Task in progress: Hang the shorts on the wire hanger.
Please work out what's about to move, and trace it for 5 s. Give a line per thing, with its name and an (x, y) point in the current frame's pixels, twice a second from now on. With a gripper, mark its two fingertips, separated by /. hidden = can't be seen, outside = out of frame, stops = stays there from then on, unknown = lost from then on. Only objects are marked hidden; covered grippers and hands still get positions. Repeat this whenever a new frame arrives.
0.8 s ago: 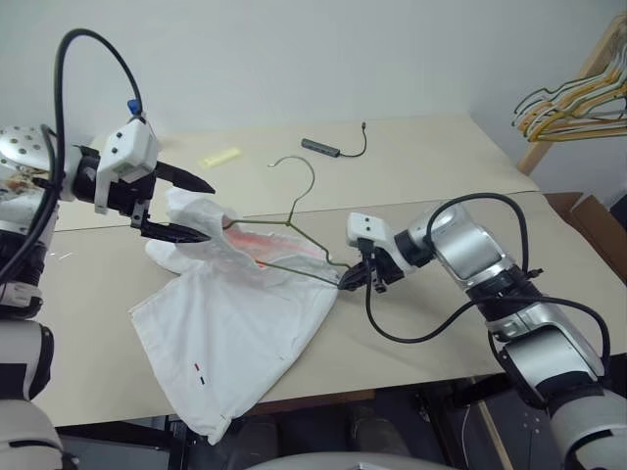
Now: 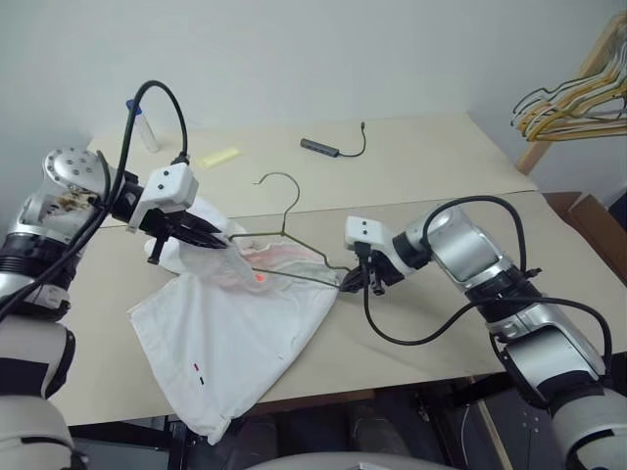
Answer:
white shorts: (228, 312) (225, 314) (223, 314) (225, 313) (221, 305) (241, 300) (265, 295) (283, 290) (290, 286) (293, 277) (295, 267)
green wire hanger: (274, 243) (272, 239) (271, 235) (274, 203) (272, 169) (273, 174) (272, 180) (272, 190) (269, 201) (272, 200) (276, 193)
left gripper: (222, 233)/(227, 246) (222, 230)/(228, 246) (221, 237)/(227, 244) (224, 214)/(230, 221) (220, 194)/(226, 200) (220, 198)/(227, 204) (218, 204)/(224, 210) (219, 207)/(226, 213) (219, 212)/(225, 219) (222, 210)/(228, 217) (226, 202)/(232, 209)
right gripper: (339, 289)/(341, 284) (335, 286)/(338, 281) (332, 278)/(335, 273) (352, 234)/(366, 201) (330, 276)/(349, 260) (335, 269)/(346, 259) (358, 251)/(361, 248) (373, 236)/(376, 233) (380, 230)/(384, 227) (371, 216)/(375, 209) (356, 202)/(360, 191)

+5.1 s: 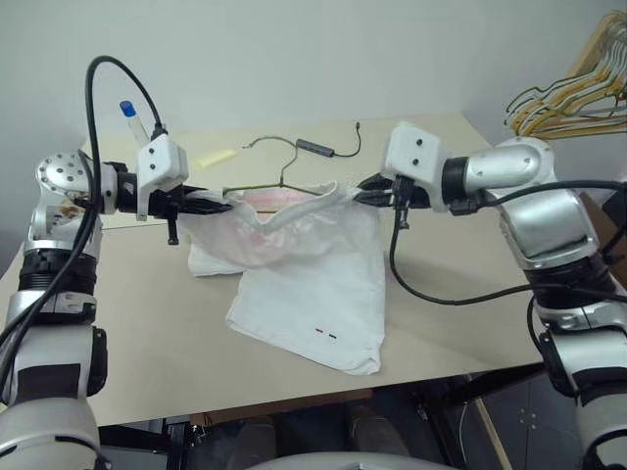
white shorts: (296, 265) (297, 267) (299, 270) (301, 271) (367, 260) (498, 235) (552, 241) (557, 251) (561, 255) (566, 259) (575, 272)
green wire hanger: (277, 192) (277, 192) (278, 192) (288, 192) (397, 176) (605, 159) hidden hidden hidden hidden hidden
left gripper: (227, 201)/(233, 208) (228, 200)/(234, 207) (229, 204)/(236, 211) (231, 148)/(246, 191) (181, 93)/(211, 135) (227, 116)/(252, 163) (221, 116)/(248, 164) (224, 126)/(249, 178) (227, 131)/(251, 186) (226, 135)/(251, 189) (218, 158)/(244, 208)
right gripper: (353, 199)/(357, 187) (345, 218)/(352, 194) (326, 210)/(332, 204) (334, 211)/(340, 205) (430, 208)/(436, 203) (580, 192)/(587, 187) outside outside (590, 152)/(597, 148) outside outside

